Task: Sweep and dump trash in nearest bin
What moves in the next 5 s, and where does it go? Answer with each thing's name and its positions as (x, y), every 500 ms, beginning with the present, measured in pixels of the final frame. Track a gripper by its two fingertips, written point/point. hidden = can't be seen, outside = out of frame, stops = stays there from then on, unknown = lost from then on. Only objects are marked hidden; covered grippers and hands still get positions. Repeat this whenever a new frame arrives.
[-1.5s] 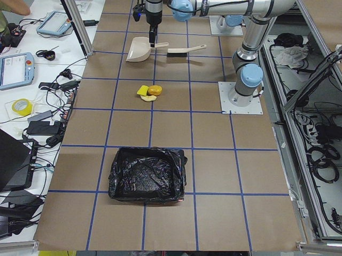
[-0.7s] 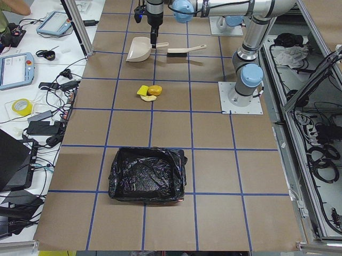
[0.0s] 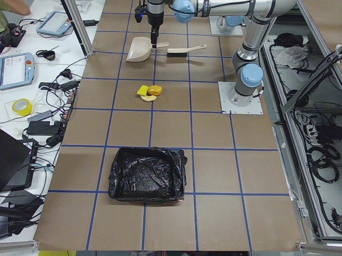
robot's left gripper: (154, 48)/(156, 38) (156, 49)/(158, 38) (155, 50)/(156, 39) (145, 51)/(147, 40) (135, 46)/(139, 36) (138, 44)/(142, 35) (144, 44)/(149, 35) (150, 47)/(155, 40) (155, 49)/(161, 41) (158, 50)/(163, 43) (160, 48)/(162, 45)
robot's right gripper: outside outside outside outside (177, 12)/(178, 4) (184, 27)/(183, 19) (189, 44)/(188, 36) (194, 52)/(192, 44) (198, 54)/(195, 46) stops

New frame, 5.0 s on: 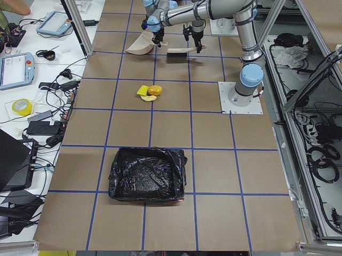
beige dustpan: (144, 44) (130, 47) (115, 51) (107, 60) (112, 88) (121, 105) (134, 112) (144, 116) (145, 114) stops
beige hand brush with black bristles: (183, 52) (183, 52) (182, 53) (182, 52) (181, 48) (179, 45) (176, 50) (170, 62) (165, 70) (162, 76) (159, 82)
robot's left gripper: (160, 48)/(162, 44) (154, 43)/(156, 40) (135, 45)/(137, 43) (123, 64)/(127, 61) (125, 96)/(131, 93) (137, 122)/(143, 120) (143, 131)/(149, 130) (144, 134)/(150, 133) (143, 132)/(149, 131) (140, 129)/(146, 129) (140, 129)/(146, 129)
robot's right gripper: (197, 53)/(196, 48) (198, 53)/(197, 49) (198, 52)/(197, 50) (197, 51)/(196, 49) (195, 47)/(195, 44) (194, 45)/(193, 42) (190, 52)/(190, 49) (186, 65)/(186, 62) (181, 72)/(182, 69) (176, 81)/(177, 78) (173, 87)/(173, 84)

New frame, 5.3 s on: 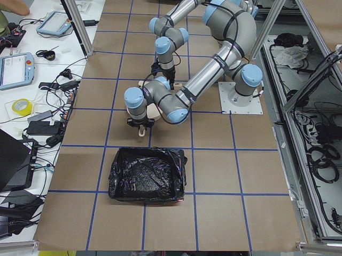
beige dustpan: (144, 111) (144, 111) (144, 111) (143, 111) (143, 111) (142, 110) (140, 109) (136, 103) (131, 120) (127, 137) (128, 159)
beige hand brush with black bristles: (157, 85) (154, 92) (152, 96) (152, 94) (152, 90) (153, 74) (154, 58) (163, 42) (170, 41) (177, 41) (181, 43)
yellow sponge: hidden hidden hidden hidden hidden hidden hidden (126, 99) (123, 118) (120, 137) (122, 160)
orange oval bread roll: hidden hidden (148, 107) (148, 108) (147, 110) (146, 108) (145, 107) hidden hidden hidden (140, 148)
robot's left gripper: (140, 129)/(146, 129) (140, 129)/(146, 129) (140, 128)/(146, 129) (139, 128)/(145, 129) (139, 128)/(145, 129) (139, 128)/(145, 128) (138, 125)/(144, 125) (137, 119)/(143, 118) (132, 123)/(138, 120) (140, 147)/(146, 143) (154, 177)/(159, 171)
robot's right gripper: (172, 90)/(172, 87) (168, 96)/(169, 94) (165, 100)/(166, 98) (165, 104)/(166, 102) (168, 101)/(168, 99) (173, 84)/(173, 81) (172, 58)/(172, 56) (180, 43)/(180, 41) (190, 36)/(190, 33) (194, 38)/(194, 36) (196, 42)/(196, 39)

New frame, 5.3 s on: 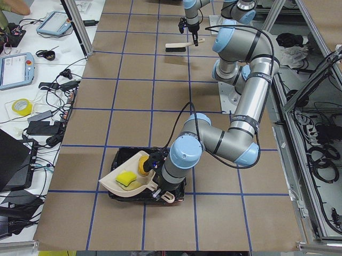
beige dustpan: (131, 176) (132, 182) (133, 187) (128, 177) (117, 149) (108, 122) (106, 98) (107, 77) (112, 63) (118, 53) (124, 50)
yellow sponge: (126, 178) (129, 170) (132, 162) (134, 158) stops
pale curved croissant: (131, 185) (131, 179) (131, 173) stops
robot's left gripper: (157, 194)/(163, 188) (158, 206)/(165, 202) (152, 205)/(160, 203) (149, 198)/(158, 197) (133, 160)/(141, 158) (127, 126)/(134, 124) (125, 98)/(131, 95) (128, 77)/(131, 74) (133, 62)/(135, 58) (141, 50)/(142, 47) (146, 45)/(147, 42)
robot's right gripper: (196, 45)/(196, 43) (196, 50)/(196, 47) (197, 50)/(196, 48) (197, 50)/(196, 48) (196, 51)/(195, 46) (195, 52)/(194, 44) (190, 48)/(189, 39) (185, 33)/(184, 24) (178, 13)/(177, 4) outside outside

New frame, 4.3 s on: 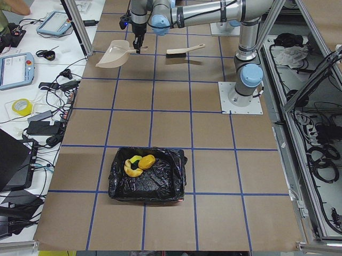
beige dustpan: (116, 54) (122, 51) (128, 49) (134, 47) (136, 47) (138, 47) stops
robot's left gripper: (139, 53)/(140, 50) (144, 46)/(145, 43) (149, 45)/(150, 41) (152, 46)/(153, 43) (154, 46)/(154, 43) (156, 46)/(157, 43) (156, 45)/(157, 40) (151, 46)/(152, 37) (141, 48)/(142, 37) (138, 53)/(139, 42) (146, 56)/(147, 45)

